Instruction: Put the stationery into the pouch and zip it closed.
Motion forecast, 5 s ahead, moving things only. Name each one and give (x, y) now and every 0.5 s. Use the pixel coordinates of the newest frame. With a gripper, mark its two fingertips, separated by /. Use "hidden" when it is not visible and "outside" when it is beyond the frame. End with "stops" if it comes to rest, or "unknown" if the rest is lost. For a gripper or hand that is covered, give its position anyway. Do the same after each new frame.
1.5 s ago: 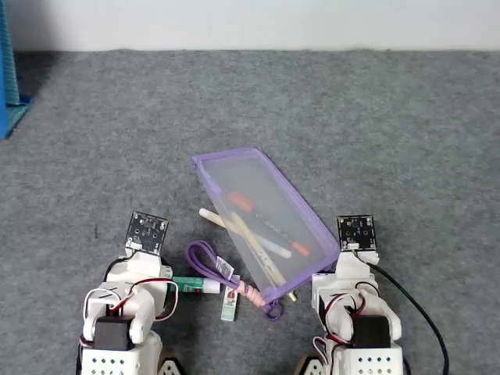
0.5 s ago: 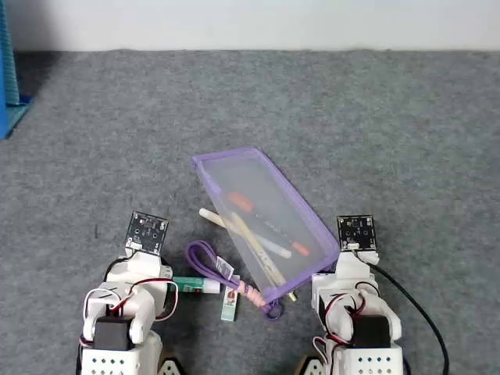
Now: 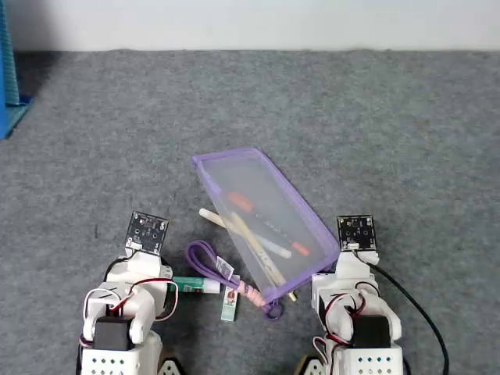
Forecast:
purple mesh zipper pouch: (264, 221) (262, 221) (261, 221) (257, 217) (242, 199) (234, 191) (234, 197) (231, 198) (227, 197) (227, 186) (229, 183)
yellow pen: (263, 256) (262, 256) (261, 256) (258, 257) (253, 264) (250, 268) stops
right gripper: (337, 268)/(346, 267) (323, 270)/(332, 268) (308, 272)/(317, 269) (294, 267)/(302, 263) (280, 236)/(288, 230) (272, 223)/(279, 217) (273, 245)/(284, 237) (265, 251)/(281, 241) (247, 253)/(266, 241) (245, 248)/(262, 238) (246, 258)/(262, 248)

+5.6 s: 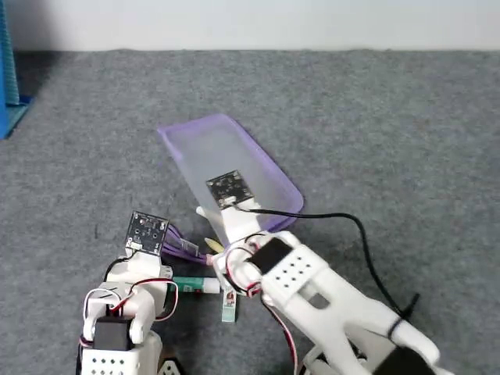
purple mesh zipper pouch: (230, 183) (230, 182) (230, 180) (229, 179) (229, 173) (236, 147) (237, 141) stops
white pen: (241, 231) hidden hidden hidden hidden hidden hidden hidden hidden (255, 212) hidden
yellow pen: (249, 269) hidden hidden hidden hidden (259, 250) (260, 249) (261, 247) stops
right gripper: (227, 263)/(245, 255) (214, 261)/(231, 252) (210, 260)/(225, 250) (208, 259)/(219, 250) (212, 252)/(219, 246) (231, 225)/(238, 220) (236, 220)/(243, 215) (235, 218)/(242, 215) (231, 219)/(238, 216) (227, 221)/(234, 219) (227, 223)/(234, 221)

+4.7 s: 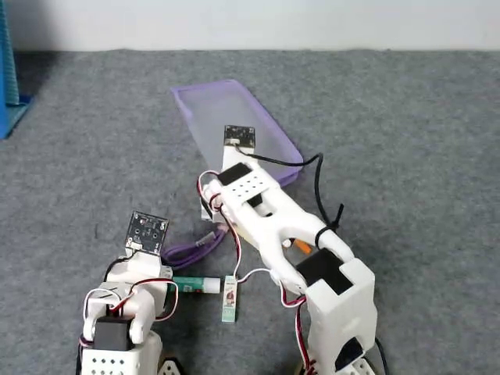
purple mesh zipper pouch: (236, 141) (235, 138) (241, 156) (245, 162) (249, 173) (248, 181) (246, 187) (244, 187) (239, 186) (234, 185) (226, 183)
green and white glue stick: (189, 285) (189, 286) (187, 309) stops
left gripper: (150, 258)/(158, 259) (150, 258)/(158, 259) (150, 258)/(158, 259) (150, 258)/(158, 259) (152, 232)/(159, 233) (172, 229)/(198, 235) (191, 231)/(236, 243) (190, 231)/(234, 245) (188, 228)/(227, 237) (185, 225)/(216, 230) (174, 223)/(192, 225)
right gripper: (225, 222)/(232, 220) (228, 223)/(236, 221) (245, 251)/(256, 245) (253, 255)/(264, 248) (262, 261)/(273, 253) (254, 254)/(264, 247) (244, 247)/(255, 240) (243, 249)/(255, 242) (241, 257)/(254, 250) (246, 262)/(259, 255) (275, 250)/(286, 242)

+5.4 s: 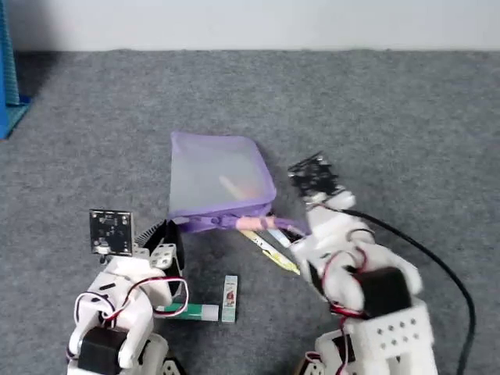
right gripper: (298, 241)/(308, 232) (309, 245)/(320, 240) (266, 273)/(277, 265) (247, 271)/(260, 262) (229, 269)/(243, 260) (210, 266)/(225, 255) (198, 260)/(214, 249) (196, 258)/(210, 248) (194, 256)/(205, 248) (195, 254)/(205, 247) (216, 244)/(226, 238)

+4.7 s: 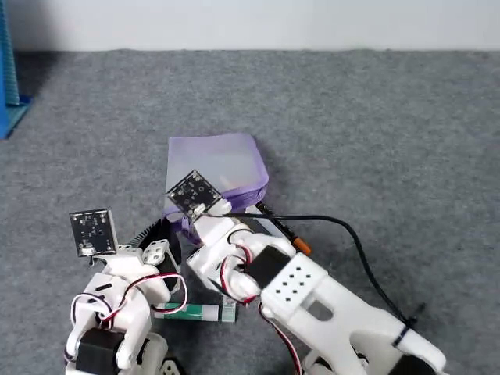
purple mesh zipper pouch: (213, 180) (210, 180) (208, 180) (206, 181) (211, 185) (215, 190) (189, 200) (170, 211) (165, 217) (158, 216) (160, 215)
left gripper: (160, 219)/(166, 218) (156, 218)/(162, 217) (152, 218)/(158, 217) (149, 217)/(160, 217) (153, 217)/(184, 218) (153, 216)/(183, 224) (129, 221)/(149, 230) (112, 226)/(129, 235) (107, 230)/(125, 239) (100, 231)/(119, 239) (102, 230)/(120, 238)
right gripper: (196, 253)/(206, 246) (229, 237)/(239, 232) (262, 222)/(273, 218) (287, 212)/(298, 209) (279, 228)/(291, 220) (276, 233)/(290, 223) (297, 235)/(316, 228) (304, 235)/(328, 228) (283, 228)/(308, 219) (266, 223)/(287, 213) (269, 222)/(285, 212)

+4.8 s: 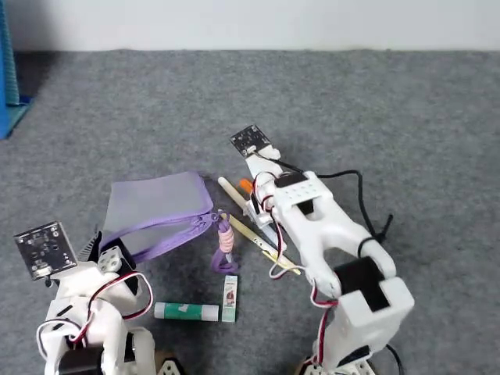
purple mesh zipper pouch: (158, 216) (164, 214) (170, 212) (172, 209) (173, 205) (173, 205) (173, 205) (173, 204) (174, 204) (168, 206) (152, 205)
orange and black marker: (273, 216) (286, 225) (299, 234) (292, 223) (270, 199) (232, 176) (185, 162) (166, 180) (151, 220) (147, 223) (131, 224)
left gripper: (100, 231)/(119, 239) (105, 229)/(123, 237) (109, 226)/(127, 236) (114, 219)/(129, 228) (120, 209)/(130, 216) (121, 210)/(131, 216) (121, 210)/(131, 216) (121, 210)/(131, 216) (121, 211)/(131, 217) (115, 213)/(125, 220) (98, 213)/(109, 220)
right gripper: (264, 220)/(281, 210) (276, 224)/(291, 216) (289, 227)/(300, 221) (281, 217)/(292, 211) (261, 198)/(273, 190) (224, 173)/(238, 162) (175, 161)/(195, 151) (170, 173)/(186, 158) (225, 203)/(250, 174) (261, 212)/(287, 202) (250, 215)/(274, 205)

